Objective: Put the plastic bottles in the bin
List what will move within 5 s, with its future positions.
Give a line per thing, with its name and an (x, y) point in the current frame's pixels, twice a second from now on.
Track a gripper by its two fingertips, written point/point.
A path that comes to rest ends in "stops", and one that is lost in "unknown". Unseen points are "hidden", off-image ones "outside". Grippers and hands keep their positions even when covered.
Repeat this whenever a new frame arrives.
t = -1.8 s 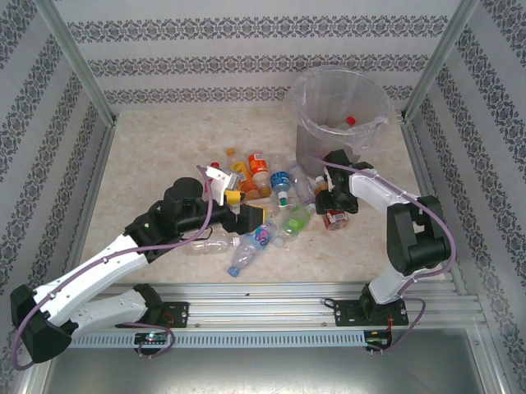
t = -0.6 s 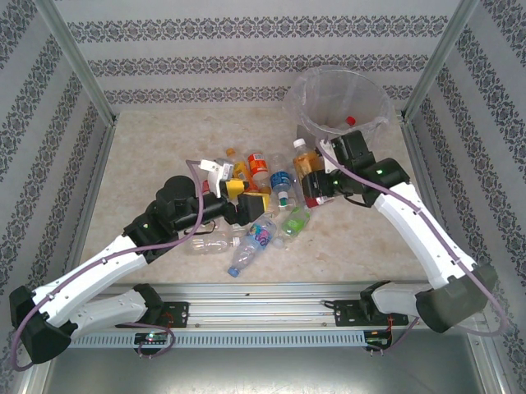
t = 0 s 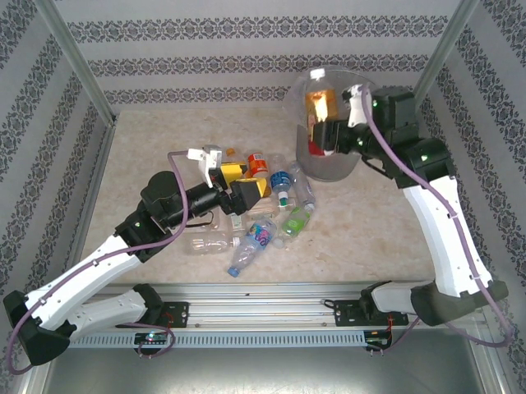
amber tea bottle with red label: (321, 113) (346, 77) (353, 91) (349, 121) (344, 137) stops
robot's left gripper: (247, 168)/(265, 181) (239, 161)/(259, 177) (239, 166)/(260, 181) (239, 172)/(260, 187) (235, 173)/(258, 188) (223, 187)/(249, 203) (208, 209)/(237, 220) (215, 219)/(242, 222) (223, 220)/(248, 219) (225, 225)/(248, 223) (227, 224)/(246, 222)
robot's right gripper: (316, 130)/(335, 129) (339, 90)/(357, 93) (347, 98)/(365, 103) (348, 103)/(373, 111) (347, 99)/(373, 107) (334, 120)/(363, 121) (309, 172)/(333, 171) (302, 193)/(325, 191) stops

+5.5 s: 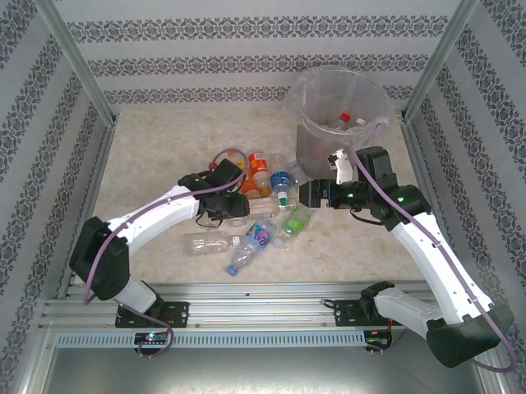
clear bottle with green neck band: (234, 200) (246, 185) (260, 185) (263, 184) (270, 181) (301, 153) (337, 98) (339, 82) (332, 106) (328, 128) (328, 133)
robot's left gripper: (227, 213)/(243, 210) (240, 201)/(254, 201) (251, 199)/(263, 201) (254, 200)/(266, 201) (252, 194)/(272, 200) (249, 181)/(266, 191) (240, 173)/(257, 183) (231, 177)/(251, 189) (226, 183)/(248, 196) (223, 184)/(245, 197) (220, 190)/(243, 204)
robot's right gripper: (299, 194)/(320, 194) (287, 186)/(305, 191) (264, 186)/(283, 192) (257, 186)/(272, 190) (265, 182)/(278, 185) (297, 159)/(312, 161) (330, 102)/(348, 106) (334, 84)/(351, 89) (325, 97)/(342, 104) (321, 91)/(343, 101) (326, 96)/(349, 104)

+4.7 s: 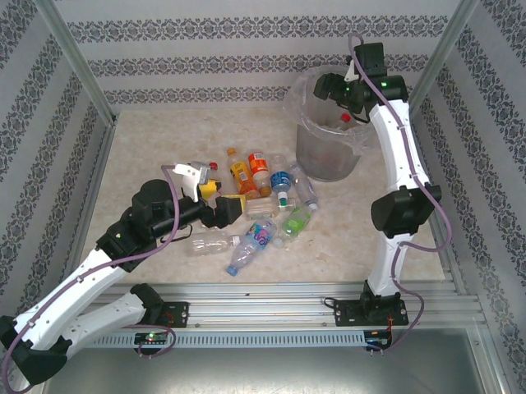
clear unlabeled bottle with white cap: (210, 242) (210, 242) (210, 242) (210, 242) (210, 242) (211, 243) (214, 246) (216, 248) (219, 239) (241, 215) (261, 210)
robot's left gripper: (222, 185)/(244, 198) (217, 192)/(241, 208) (210, 208)/(235, 225) (200, 224)/(225, 240) (198, 231)/(223, 246) (199, 237)/(222, 251) (202, 242)/(223, 253) (202, 248)/(224, 257) (206, 246)/(223, 252) (237, 215)/(252, 219) (260, 213)/(271, 216)
robot's right gripper: (321, 91)/(343, 100) (327, 107)/(352, 113) (309, 168)/(333, 168) (308, 199)/(328, 198) (307, 200)/(327, 200) (308, 203)/(327, 202) (308, 203)/(327, 202) (307, 203)/(327, 203) (307, 200)/(326, 201) (290, 193)/(306, 200) (267, 195)/(281, 199)

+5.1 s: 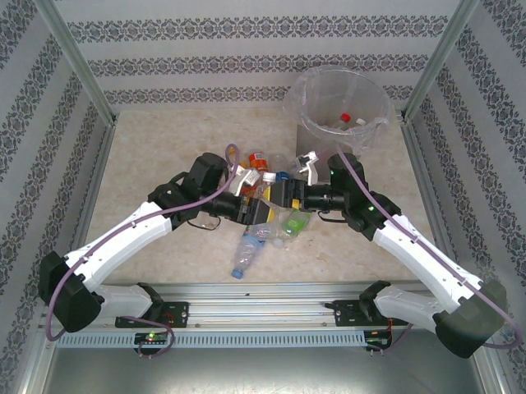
clear unlabeled bottle with white cap: (265, 209) (269, 204) (278, 196) (311, 158) (340, 116) (348, 94) (346, 83) (337, 99) (329, 114) stops
robot's left gripper: (262, 214)/(273, 217) (264, 212)/(274, 216) (263, 206)/(279, 213) (261, 184)/(277, 195) (255, 183)/(272, 194) (250, 186)/(268, 197) (251, 185)/(270, 197) (251, 185)/(270, 196) (246, 186)/(266, 197) (238, 194)/(261, 204) (241, 202)/(263, 213)
robot's right gripper: (265, 194)/(278, 198) (260, 194)/(270, 197) (266, 190)/(276, 192) (306, 146)/(319, 148) (343, 98)/(359, 105) (346, 70)/(360, 79) (345, 69)/(360, 78) (339, 67)/(358, 78) (333, 73)/(356, 85) (332, 97)/(358, 106) (315, 167)/(341, 174)

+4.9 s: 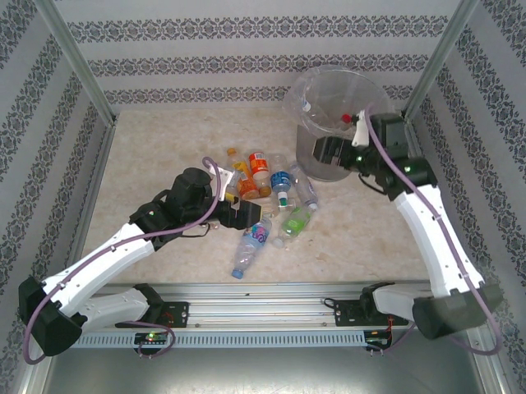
bottle with bright green label: (294, 223) (294, 223) (294, 223) (294, 223) (294, 223) (294, 224) (300, 218) (313, 186) (328, 138) (344, 89) (345, 82)
robot's left gripper: (239, 200)/(262, 210) (242, 206)/(263, 218) (244, 198)/(264, 210) (242, 197)/(264, 207) (242, 197)/(264, 207) (242, 197)/(264, 207) (242, 197)/(264, 207) (243, 196)/(265, 205) (245, 194)/(266, 203) stops
robot's right gripper: (318, 148)/(343, 154) (312, 196)/(339, 207) (301, 211)/(327, 222) (293, 212)/(317, 224) (290, 213)/(310, 225) (289, 213)/(307, 222) (295, 207)/(310, 212) (308, 169)/(325, 170) (355, 87)/(375, 91) (354, 57)/(371, 61) (342, 60)/(358, 63)

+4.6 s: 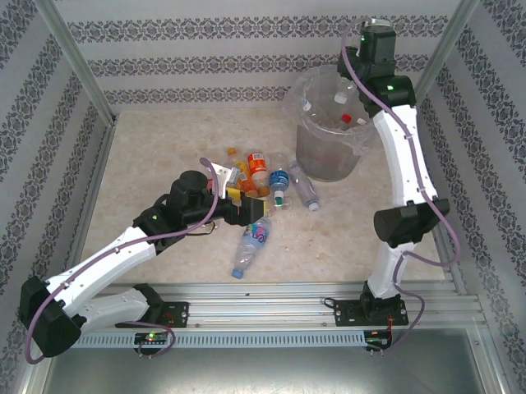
bottle with bright green label: (348, 76) (344, 85) (341, 94) (338, 104) (338, 110) stops
robot's left gripper: (246, 194)/(266, 204) (249, 195)/(269, 204) (248, 196)/(269, 205) (248, 197)/(268, 206) (240, 200)/(262, 210) (229, 202)/(254, 212) (228, 205)/(251, 223) (223, 207)/(242, 232) stops
robot's right gripper: (350, 55)/(367, 58) (341, 64)/(357, 66) (339, 69)/(360, 72) (335, 74)/(360, 76) (336, 79)/(365, 81) (317, 142)/(348, 144) (307, 199)/(327, 213) (297, 198)/(309, 218) (285, 199)/(294, 216) (279, 200)/(286, 216) (275, 198)/(281, 213)

